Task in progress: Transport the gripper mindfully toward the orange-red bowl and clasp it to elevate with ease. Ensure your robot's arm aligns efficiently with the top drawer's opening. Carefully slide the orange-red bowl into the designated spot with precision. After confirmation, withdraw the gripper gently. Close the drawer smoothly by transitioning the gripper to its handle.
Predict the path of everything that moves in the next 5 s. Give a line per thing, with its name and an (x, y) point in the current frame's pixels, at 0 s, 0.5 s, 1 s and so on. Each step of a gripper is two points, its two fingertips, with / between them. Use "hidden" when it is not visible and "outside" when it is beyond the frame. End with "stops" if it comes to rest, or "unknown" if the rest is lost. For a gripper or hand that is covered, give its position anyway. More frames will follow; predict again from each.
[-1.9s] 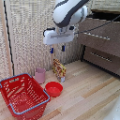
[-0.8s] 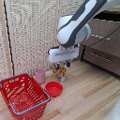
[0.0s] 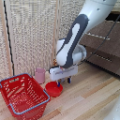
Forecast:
orange-red bowl: (54, 89) (54, 89) (56, 88) (57, 87) (60, 79) (61, 70) (60, 59) (60, 44) (63, 28) (66, 12) (72, 3)
gripper: (70, 82)/(60, 85) (70, 88)/(61, 91) (69, 89)/(63, 91) (65, 86)/(65, 86) (67, 76)/(67, 77) (69, 67)/(69, 68) (68, 58)/(67, 58) (66, 44)/(66, 44) (68, 28)/(67, 28) (73, 11)/(73, 11) outside

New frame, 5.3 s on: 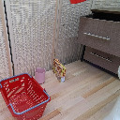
orange-red bowl: (77, 0) (85, 0) (94, 2) (100, 6) (106, 10) hidden hidden hidden hidden hidden hidden
gripper: outside outside outside (118, 3)/(118, 3) (118, 9)/(118, 9) (118, 9)/(113, 9) (118, 7)/(105, 8) (118, 4)/(104, 6) outside/(105, 3) outside/(106, 4) (117, 1)/(102, 9)

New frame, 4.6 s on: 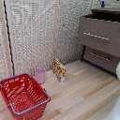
gripper: outside/(106, 4) (115, 2)/(101, 10) (105, 11)/(93, 19) (102, 15)/(91, 25) (98, 19)/(90, 30) (97, 19)/(91, 31) (91, 11)/(86, 24) (85, 21)/(81, 33) (90, 26)/(86, 37) (96, 29)/(90, 40) (99, 33)/(93, 43)

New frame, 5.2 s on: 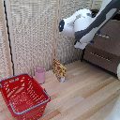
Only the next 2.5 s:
brown drawer with silver handle: (100, 33) (102, 32) (104, 31) (105, 31) (108, 28) (108, 28)
gripper: (100, 32)/(94, 42) (103, 32)/(101, 35) (107, 30)/(106, 32) (110, 31)/(108, 32) (116, 29)/(115, 31) (114, 29)/(112, 32)

